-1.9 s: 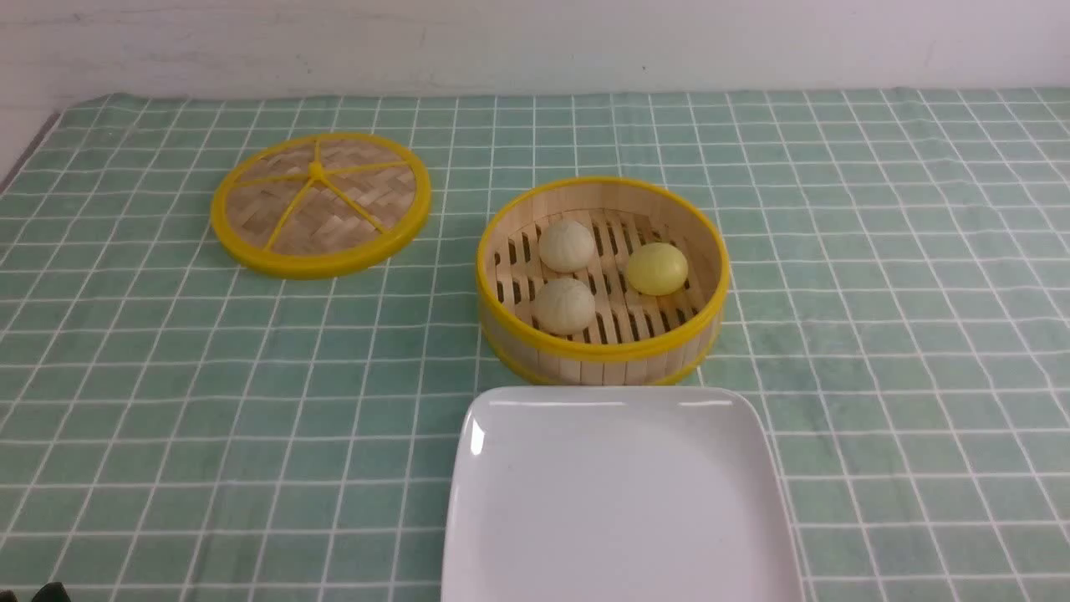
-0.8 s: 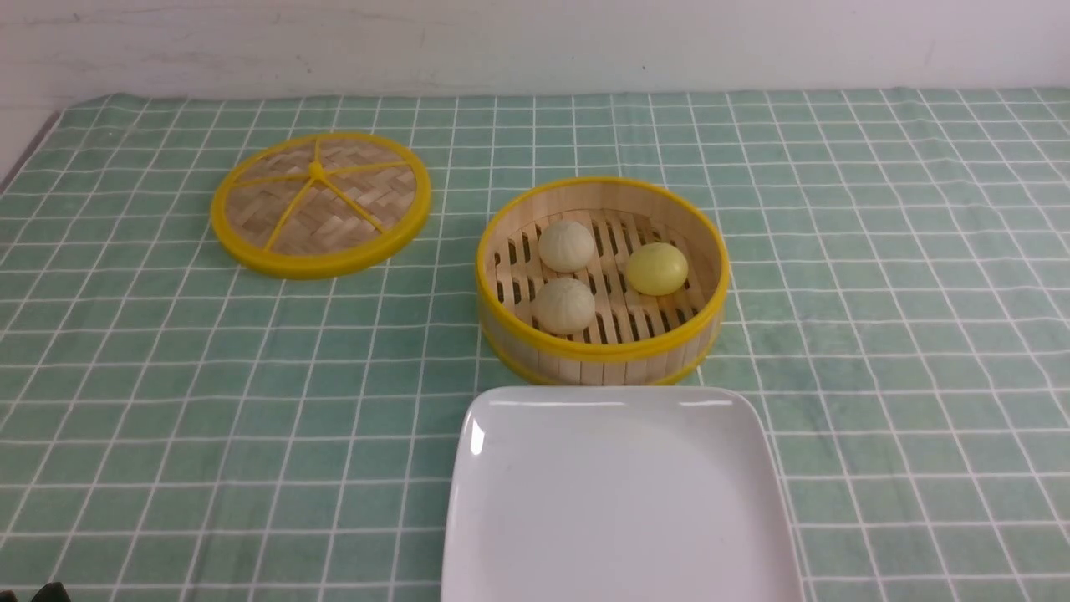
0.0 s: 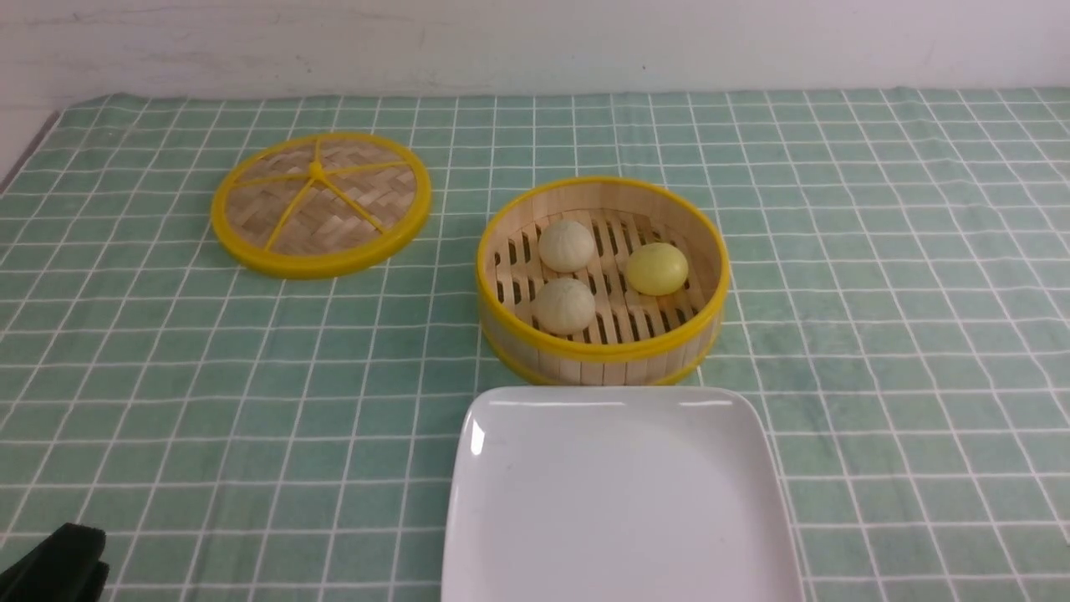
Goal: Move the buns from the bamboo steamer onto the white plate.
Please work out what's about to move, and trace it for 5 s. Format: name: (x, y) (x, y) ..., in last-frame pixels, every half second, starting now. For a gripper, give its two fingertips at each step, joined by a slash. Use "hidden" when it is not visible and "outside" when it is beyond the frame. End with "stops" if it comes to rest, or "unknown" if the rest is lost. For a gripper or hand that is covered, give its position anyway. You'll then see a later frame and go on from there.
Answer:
yellow bun: (657, 269) (657, 269) (657, 269) (656, 269) (652, 269) (680, 269) (671, 443) (685, 484) stops
robot's left gripper: (87, 571)/(86, 543) outside (171, 574)/(171, 573) (221, 551)/(223, 550) (219, 545)/(224, 542) (217, 551)/(224, 548) (206, 557)/(215, 553) (184, 567)/(195, 564) (171, 537)/(194, 530) (294, 268)/(342, 253) (563, 276)/(610, 284)
robot's right gripper: outside outside (931, 523)/(933, 523) (703, 337)/(710, 335) (644, 269)/(687, 257) (678, 261)/(681, 261) (681, 446)/(685, 444) (663, 487)/(713, 457) (858, 332)/(859, 331) (1060, 387)/(1060, 387) (1011, 466)/(1012, 465)

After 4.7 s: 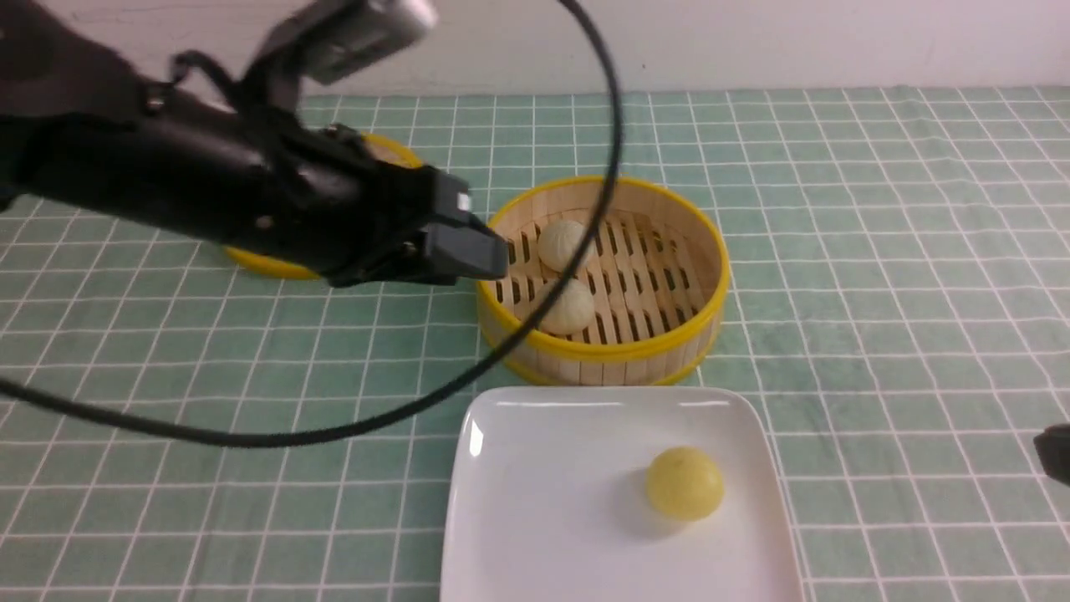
white bun: (565, 306) (564, 307) (564, 309) (558, 326) (543, 366) (570, 484) (572, 498) stops
white bun: (567, 246) hidden hidden hidden (567, 246) (567, 246) hidden hidden (567, 243) (568, 230) (519, 177)
robot's left gripper: (460, 266)/(504, 261) (553, 278)/(605, 290) (544, 294)/(593, 307) (577, 289)/(581, 290) (534, 349)/(539, 351) (553, 483)/(595, 494) (552, 293)/(600, 304) (563, 230)/(567, 230) (557, 209)/(601, 211) (566, 229)/(569, 229) (502, 47)/(507, 48)
robot's right gripper: (1047, 445)/(1048, 445) (1010, 464)/(1013, 463) (1010, 461)/(1013, 459) (1008, 462)/(1014, 458) (1007, 462)/(1015, 456) (1005, 462)/(1016, 453) stops

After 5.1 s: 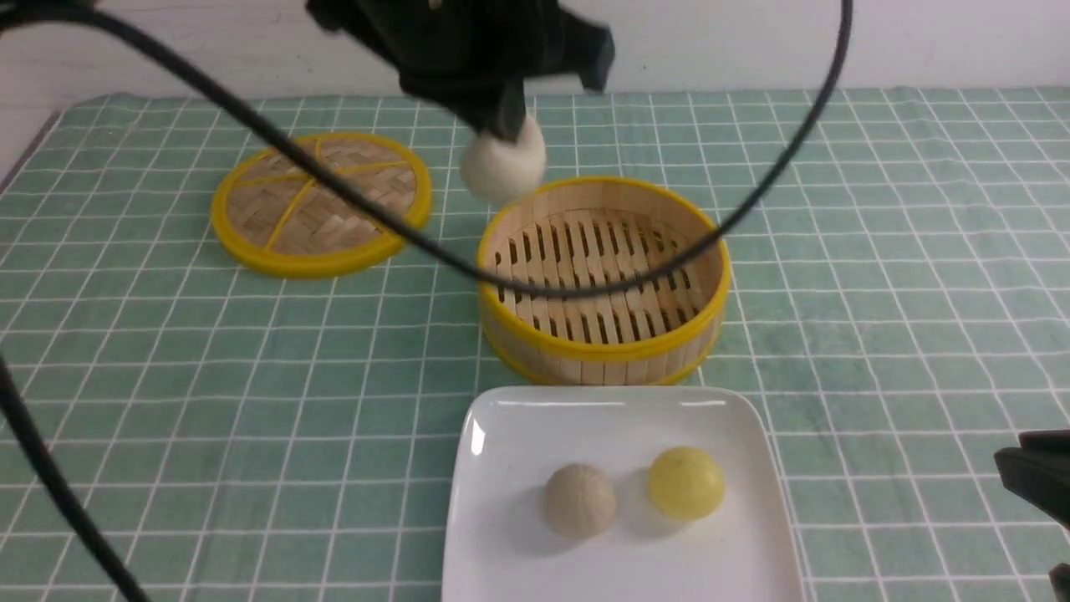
white bun: (503, 161) hidden hidden (645, 395) (631, 412) (626, 427) stops
robot's left gripper: (506, 128)/(511, 129) (574, 442)/(579, 443) outside (664, 482)/(673, 486) (641, 387)/(658, 394) (609, 390)/(661, 407) (617, 286)/(619, 287) (600, 300)/(601, 301) (577, 323)/(579, 324) (571, 308)/(573, 309) (561, 308)/(563, 308)
robot's right gripper: (1000, 466)/(1022, 450) (999, 466)/(1023, 449) (998, 467)/(1024, 449) (996, 468)/(1025, 448) (996, 471)/(1027, 448) (997, 475)/(1029, 452) outside outside outside outside outside

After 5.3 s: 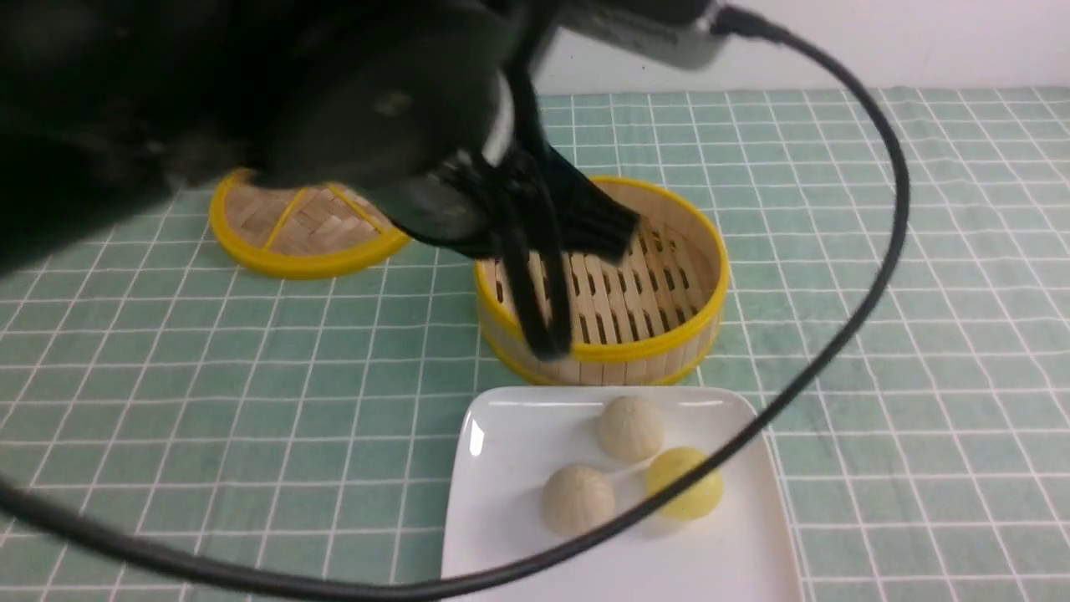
robot's left gripper: (490, 213)/(491, 214) (162, 21)/(165, 22) (59, 207)/(64, 208) (79, 278)/(85, 279) (297, 562)/(301, 563) (459, 487)/(464, 490) (417, 493)/(424, 496) (130, 517)/(139, 519) outside outside outside

